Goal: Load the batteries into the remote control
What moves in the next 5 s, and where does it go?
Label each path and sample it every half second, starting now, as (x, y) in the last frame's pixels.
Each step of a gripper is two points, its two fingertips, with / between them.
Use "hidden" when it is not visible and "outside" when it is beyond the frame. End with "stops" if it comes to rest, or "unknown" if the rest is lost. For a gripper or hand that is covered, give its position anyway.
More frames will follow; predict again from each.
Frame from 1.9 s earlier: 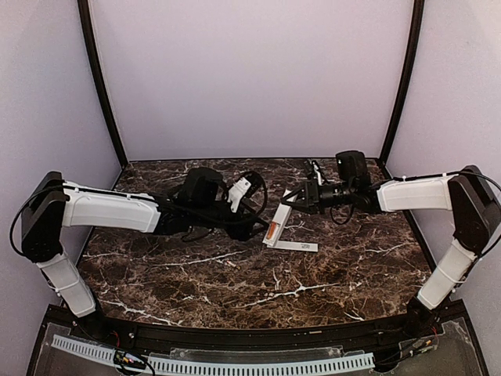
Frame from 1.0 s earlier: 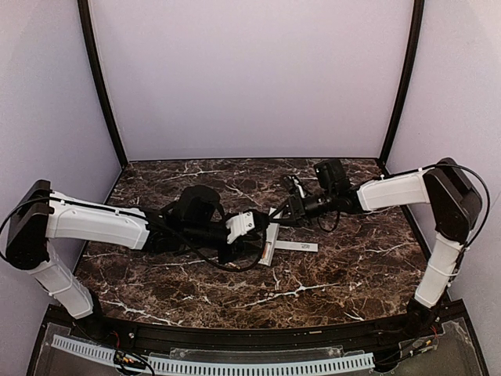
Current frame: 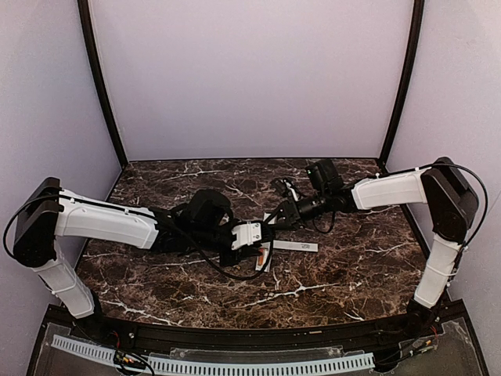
white remote control: (265, 242) (265, 242) (265, 244) (266, 245) (267, 246) (268, 246) (270, 246) (270, 243) (272, 238) (281, 229) (286, 228)
left gripper: (260, 255)/(261, 251) (260, 255)/(261, 251) (261, 255)/(262, 251) (262, 256)/(263, 252) (262, 257)/(264, 253) (263, 258)/(264, 254) (264, 258)/(266, 254) (259, 257)/(261, 254) (245, 259)/(248, 254) (235, 262)/(238, 256) (226, 268)/(231, 261)
right gripper: (265, 222)/(270, 226) (265, 222)/(270, 226) (265, 224)/(270, 227) (265, 225)/(271, 228) (266, 226)/(271, 229) (267, 227)/(272, 230) (268, 227)/(273, 230) (268, 224)/(274, 227) (272, 219)/(277, 222) (282, 211)/(288, 214) (287, 210)/(293, 212)

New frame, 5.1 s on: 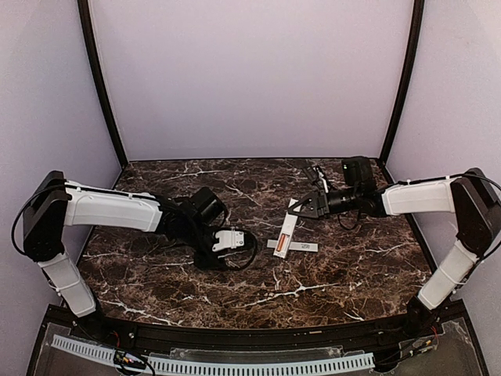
white remote control: (287, 228) (293, 226) (293, 227) (285, 228) (273, 232) (268, 233) (267, 233) (266, 234) (266, 235) (264, 237) (263, 239)
orange battery: (231, 264) (231, 264) (233, 267) (238, 259) (256, 245) (258, 244) (258, 243) (258, 243) (257, 245) (256, 247) (256, 250)
left gripper: (224, 269)/(229, 263) (231, 268)/(235, 262) (231, 270)/(234, 266) (236, 263)/(238, 259) (253, 248)/(255, 245) (255, 253)/(258, 249) (255, 250)/(259, 246) (257, 249)/(260, 245) (258, 252)/(261, 248) (255, 244)/(258, 241) (252, 248)/(255, 244)
right gripper: (288, 210)/(294, 212) (294, 208)/(301, 211) (295, 209)/(301, 211) (288, 210)/(294, 213) (277, 214)/(284, 217) (273, 216)/(279, 219) (272, 216)/(278, 219) (271, 216)/(277, 220) (271, 217)/(277, 220) (269, 218)/(275, 221) (268, 220)/(274, 224)

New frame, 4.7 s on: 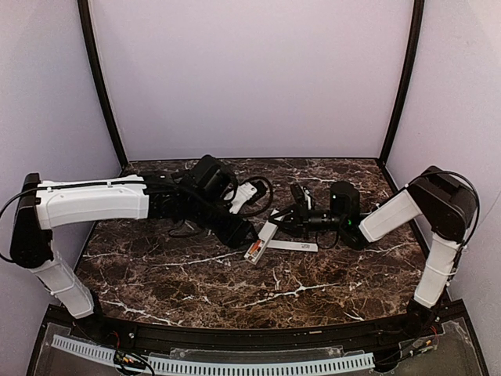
left gripper: (254, 242)/(257, 238) (251, 251)/(254, 247) (249, 260)/(251, 255) (250, 262)/(252, 257) (252, 262)/(253, 257) (254, 262)/(255, 258) (254, 262)/(256, 258) (256, 262)/(257, 258) (253, 257)/(255, 253) (246, 250)/(248, 246) (248, 250)/(250, 246)
right gripper: (268, 219)/(275, 222) (267, 221)/(273, 225) (266, 223)/(272, 227) (264, 225)/(271, 229) (263, 226)/(269, 229) (262, 226)/(268, 230) (261, 226)/(267, 229) (259, 225)/(266, 229) (259, 224)/(265, 228) (262, 223)/(268, 227) (262, 217)/(268, 220)

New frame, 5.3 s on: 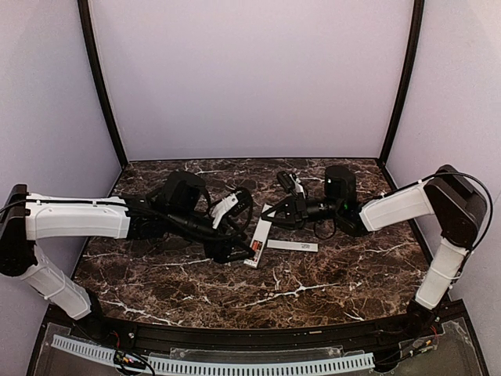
white remote control: (260, 236) (260, 235) (270, 234) (280, 233) (290, 233) (300, 232) (310, 231) (319, 230) (325, 230) (304, 235) (292, 235)
orange battery: (255, 248) (255, 248) (265, 246) (274, 245) (283, 243) (293, 242) (302, 241) (311, 239) (316, 239) (297, 246) hidden
left gripper: (253, 256)/(255, 252) (255, 254)/(258, 250) (257, 254)/(260, 250) (260, 254)/(262, 250) (262, 254)/(265, 250) (264, 255)/(267, 250) (266, 255)/(270, 250) (268, 255)/(272, 250) (274, 253)/(278, 248) (297, 242)/(302, 237) (286, 249)/(297, 241)
right gripper: (261, 215)/(268, 219) (261, 214)/(268, 218) (272, 214)/(278, 218) (283, 214)/(289, 218) (294, 214)/(300, 217) (304, 213)/(311, 217) (315, 213)/(322, 217) (326, 213)/(333, 217) (332, 214)/(339, 218) (310, 218)/(317, 222) (300, 217)/(306, 223)

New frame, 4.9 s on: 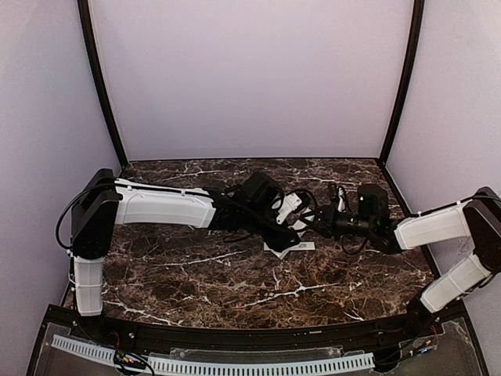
white remote control: (294, 234) (279, 241) (256, 265) (250, 272) (248, 273) (247, 275) stops
left gripper: (288, 248)/(300, 240) (269, 256)/(280, 247) (247, 275)/(255, 264) (246, 273)/(252, 263) (250, 265)/(256, 256) (254, 257)/(260, 249) (258, 249)/(263, 242) (262, 241)/(267, 236) (261, 243)/(266, 238) (262, 246)/(268, 241) (263, 249)/(270, 244)
right gripper: (300, 218)/(306, 222) (298, 214)/(302, 225) (307, 219)/(308, 225) (310, 224)/(311, 228) (311, 229)/(312, 233) (312, 234)/(313, 238) (312, 238)/(314, 242) (313, 242)/(315, 246) (313, 236)/(314, 239) (311, 235)/(313, 239) (310, 241)/(312, 244)

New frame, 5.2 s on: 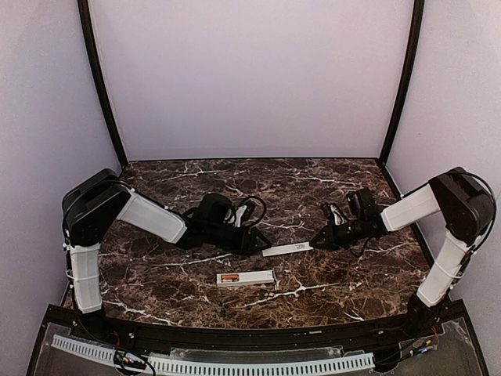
left gripper: (264, 251)/(272, 245) (264, 251)/(272, 246) (266, 254)/(274, 249) (269, 257)/(277, 253) (271, 260)/(279, 256) (262, 264)/(269, 260) (259, 266)/(265, 262) (263, 266)/(269, 262) (266, 266)/(272, 261) (269, 266)/(276, 261) (273, 267)/(279, 262)

